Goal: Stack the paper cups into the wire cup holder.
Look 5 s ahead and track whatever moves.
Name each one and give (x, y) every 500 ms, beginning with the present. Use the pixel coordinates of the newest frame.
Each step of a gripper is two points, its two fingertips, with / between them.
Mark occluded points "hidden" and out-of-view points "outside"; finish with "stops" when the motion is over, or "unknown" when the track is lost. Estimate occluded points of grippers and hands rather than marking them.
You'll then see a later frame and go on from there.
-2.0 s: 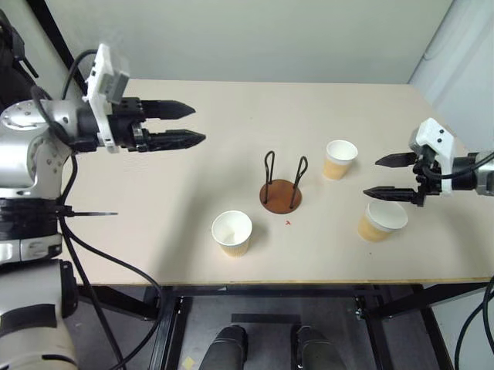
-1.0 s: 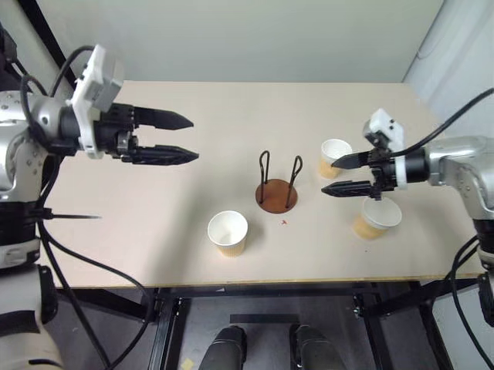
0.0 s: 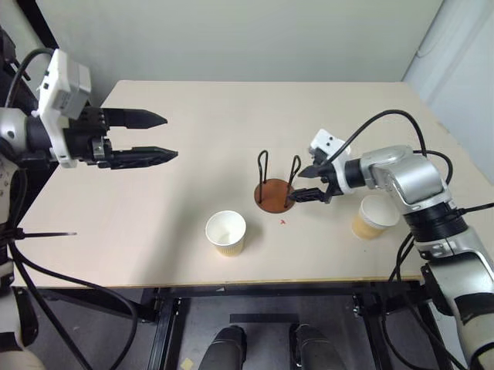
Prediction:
wire cup holder with round wooden base: (276, 185) (275, 184) (280, 187) (303, 196) (317, 202) stops
tan and white paper cup: (335, 159) (335, 159) (335, 159) (335, 159) (335, 159) (335, 159) (335, 159) (335, 159) (337, 151) (340, 142) (343, 129)
left gripper: (168, 122)/(178, 153) (172, 122)/(182, 153) (174, 124)/(184, 155) (197, 134)/(202, 166) (208, 139)/(212, 170) (209, 139)/(212, 170) (209, 135)/(212, 166) (207, 126)/(210, 158) stops
right gripper: (297, 175)/(287, 197) (287, 174)/(279, 190) (290, 180)/(287, 186) (316, 191)/(314, 194) (333, 200)/(329, 211) (341, 204)/(336, 226) (348, 181)/(344, 209) (350, 129)/(345, 163) (345, 135)/(343, 161) (346, 138)/(344, 154) (350, 137)/(347, 142)

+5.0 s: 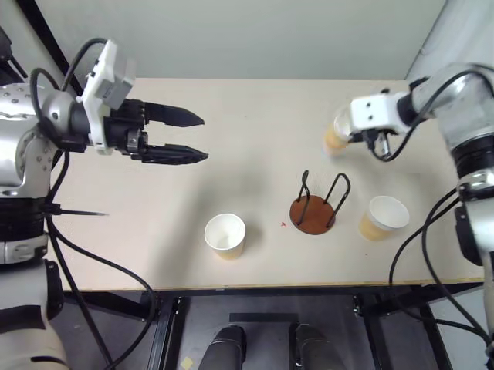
tan and white paper cup: (343, 129) (342, 137) (337, 164) (329, 182) (319, 196) stops
tan and white paper cup: (384, 218) (382, 217) (381, 216) (383, 217) (382, 217) (387, 217) (384, 217) (387, 180) (385, 138) (355, 153) (333, 167)
left gripper: (205, 123)/(208, 156) (210, 122)/(214, 155) (215, 123)/(219, 155) (225, 112)/(226, 146) (236, 103)/(235, 139) (248, 115)/(243, 151) (241, 119)/(235, 158) (229, 126)/(225, 164) (225, 127)/(222, 164) (224, 127)/(222, 164) (221, 130)/(219, 168)
right gripper: (350, 137)/(347, 142) (351, 146)/(349, 154) (348, 173)/(347, 182) (373, 194)/(376, 209) (392, 208)/(400, 239) (386, 213)/(393, 246) (378, 214)/(384, 239) (387, 189)/(384, 196) (387, 148)/(382, 157) (359, 162)/(356, 172) (337, 171)/(336, 183)

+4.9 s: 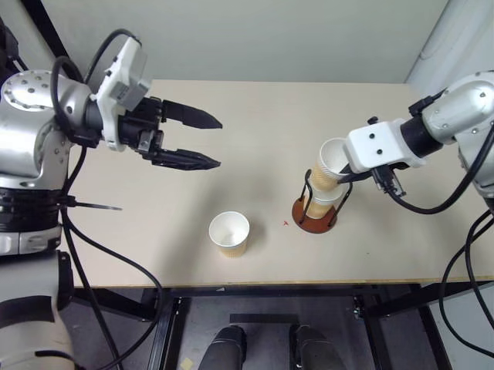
tan and white paper cup: (333, 165) (329, 174) (324, 184) (322, 191) (318, 190) (320, 190) (320, 190) (320, 190) (320, 190) (321, 190) (327, 192)
tan and white paper cup: (231, 233) (229, 234) (228, 234) (228, 234) (226, 234) (225, 234) (225, 234) (225, 234) (219, 223) (235, 170) (293, 133)
left gripper: (222, 126)/(221, 164) (217, 144)/(214, 182) (212, 161)/(207, 199) (208, 181)/(200, 219) (208, 216)/(191, 251) (219, 215)/(200, 248) (223, 224)/(202, 257) (226, 233)/(205, 263) (211, 230)/(210, 237) (222, 177)/(224, 183) (279, 141)/(280, 148)
right gripper: (339, 173)/(337, 183) (331, 165)/(332, 182) (322, 158)/(327, 182) (313, 150)/(320, 180) (297, 158)/(304, 191) (293, 160)/(298, 193) (298, 164)/(303, 196) (303, 166)/(308, 197) (306, 163)/(310, 195) (321, 158)/(325, 189) (357, 147)/(356, 174)

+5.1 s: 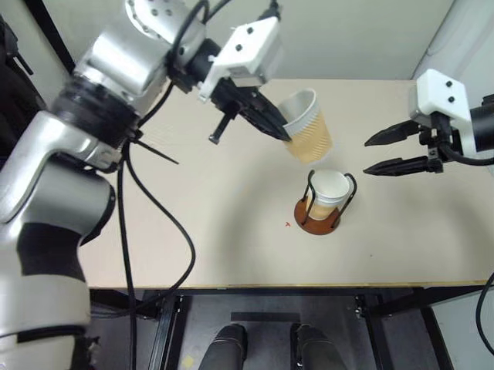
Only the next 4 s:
wire cup holder with round wooden base: (323, 204) (333, 207) (339, 207) (340, 207) (340, 207) (340, 207) (338, 207) (331, 205) (331, 205)
tan and white paper cup: (326, 198) (337, 200) (343, 200) (344, 200) (344, 200) (344, 200) (342, 200) (336, 199) (336, 199)
tan and white paper cup: (328, 192) (339, 193) (345, 194) (347, 194) (347, 194) (347, 194) (344, 194) (338, 193) (338, 193)
tan and white paper cup: (305, 126) (335, 136) (344, 148) (350, 160) (346, 167) (346, 175) (347, 188) (340, 188) (340, 188)
left gripper: (290, 134)/(292, 141) (323, 142)/(323, 150) (333, 153)/(331, 161) (339, 164)/(337, 172) (336, 170)/(334, 178) (340, 171)/(333, 182) (350, 148)/(331, 174) (287, 98)/(284, 125) (217, 106)/(222, 127)
right gripper: (364, 145)/(363, 171) (379, 136)/(374, 167) (387, 134)/(381, 166) (413, 138)/(405, 166) (424, 139)/(414, 166) (423, 139)/(412, 166) (417, 140)/(407, 167) (393, 142)/(386, 168) (378, 150)/(374, 174)

